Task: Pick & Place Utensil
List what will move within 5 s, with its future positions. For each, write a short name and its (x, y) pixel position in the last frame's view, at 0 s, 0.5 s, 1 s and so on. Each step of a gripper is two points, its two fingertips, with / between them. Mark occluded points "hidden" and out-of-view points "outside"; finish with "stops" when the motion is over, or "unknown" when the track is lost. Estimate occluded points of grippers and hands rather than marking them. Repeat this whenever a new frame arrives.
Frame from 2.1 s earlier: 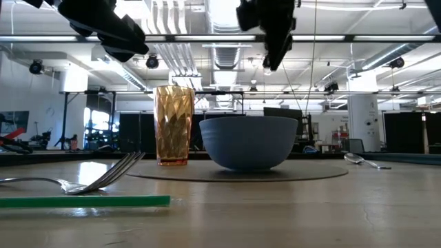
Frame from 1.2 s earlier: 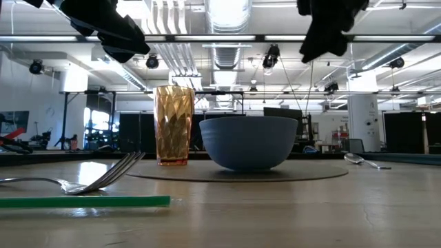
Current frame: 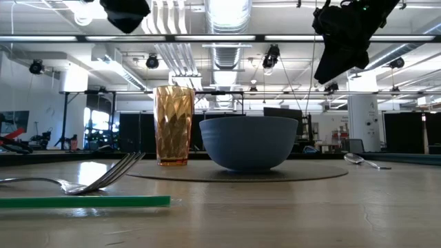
silver fork: (70, 179) (70, 179) (70, 179) (70, 179) (70, 179) (70, 179) (70, 179) (72, 177) (77, 162) (113, 113) (180, 39)
robot's left gripper: (146, 10)/outside outside (86, 23)/outside (67, 86)/(36, 73) (59, 132)/(29, 129) (48, 166)/(17, 171) (37, 179)/(9, 186) (21, 186)/(17, 187) (11, 177)/(9, 177) (55, 131)/(54, 131) (164, 54)/(163, 54)
robot's right gripper: (316, 79)/(319, 82) (316, 79)/(319, 82) (316, 79)/(319, 81) (317, 79)/(319, 82) (318, 80)/(320, 82) (318, 80)/(320, 82) (318, 80)/(320, 82) (318, 80)/(320, 82) (319, 80)/(320, 82) (326, 62)/(326, 65) (330, 53)/(330, 57)

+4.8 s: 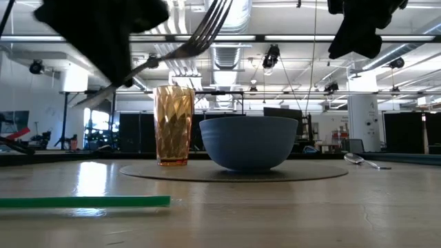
silver fork: (163, 56) (205, 14) (216, 10) (226, 7) (228, 8) (229, 9) (231, 10) (231, 6) (231, 3) (246, 6) (260, 7)
robot's left gripper: (127, 82)/(125, 82) (194, 32)/(194, 32) (214, 16)/(214, 16) (217, 15)/(217, 16) (214, 9)/(214, 9) (211, 17)/(211, 18) (210, 17)/(209, 18) (213, 12)/(213, 12) (219, 3)/(219, 4) (219, 2)/(219, 3) outside/(221, 9)
robot's right gripper: (330, 52)/(330, 57) (316, 32)/(316, 38) outside/(296, 1) outside outside outside outside/(231, 5) outside/(227, 13) outside/(230, 12) (233, 4)/(233, 4) (235, 5)/(235, 5)

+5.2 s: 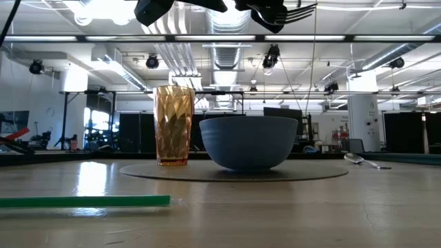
silver fork: (262, 7) (276, 18) hidden hidden (307, 3) (287, 11) (267, 41) (260, 51) (253, 62) (247, 72) (244, 86)
robot's left gripper: outside/(222, 11) outside outside outside outside (202, 17)/(211, 8) (210, 36)/(219, 17) outside (215, 19)/outside (210, 30)/(211, 12) (209, 32)/(210, 15)
robot's right gripper: (238, 6)/(238, 6) (260, 18)/(260, 18) outside outside outside (278, 7)/(278, 7) (258, 39)/(258, 39) (258, 22)/(258, 22) (249, 40)/(249, 40) (238, 66)/(238, 66) (228, 94)/(228, 94)

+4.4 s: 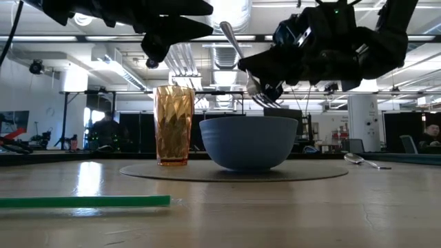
silver fork: (247, 70) (244, 84) (241, 98) (238, 112) (238, 117) (239, 123) (239, 104) (239, 83) (239, 84) (238, 82) (237, 79)
robot's left gripper: (210, 29)/(211, 12) (209, 32)/(210, 14) (206, 44)/(208, 29) (206, 44)/(208, 31) (205, 47)/(207, 34) (205, 48)/(207, 35) (201, 57)/(203, 47) (203, 55)/(209, 46) (207, 51)/(213, 43) (212, 43)/(212, 43) (212, 41)/(212, 41)
robot's right gripper: (239, 64)/(239, 64) (228, 90)/(228, 90) (230, 113)/(230, 113) (227, 107)/(227, 107) (228, 120)/(228, 120) (229, 122)/(229, 122) (235, 103)/(235, 103) (231, 85)/(231, 85) (230, 82)/(230, 82) (230, 83)/(230, 83) (231, 77)/(230, 80)

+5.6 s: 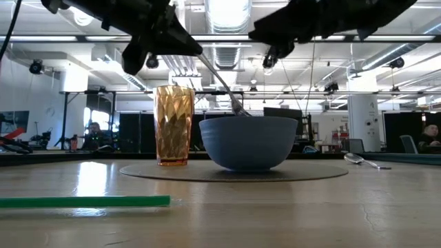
silver fork: (223, 85) (210, 96) (209, 110) (209, 118) (209, 120) (208, 123) (208, 125) (209, 128) (212, 129) (214, 130) (216, 131)
robot's left gripper: (200, 50)/(200, 50) (187, 61)/(187, 61) (182, 73)/(182, 73) (186, 83)/(186, 83) (184, 86)/(184, 86) (182, 89)/(183, 89) (179, 94)/(180, 93) (178, 97)/(180, 96) (177, 98)/(182, 94) (176, 89)/(183, 83) (177, 65)/(183, 58)
robot's right gripper: (254, 27)/(249, 36) (269, 19)/(264, 27) (269, 34)/(264, 40) stops

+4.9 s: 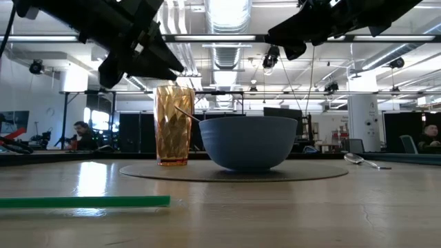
green straw: (83, 202) (83, 202) (83, 202) (83, 202) (83, 202) (83, 202) (83, 202) (84, 202) (88, 205) stops
robot's left gripper: (176, 74)/(182, 68) (182, 12)/(183, 2) (145, 13)/(142, 4) (55, 26)/(37, 10) outside outside outside outside outside outside outside
robot's right gripper: (268, 34)/(265, 39) (268, 35)/(265, 39) (273, 40)/(270, 45) (286, 22)/(282, 28) (297, 21)/(293, 27) stops

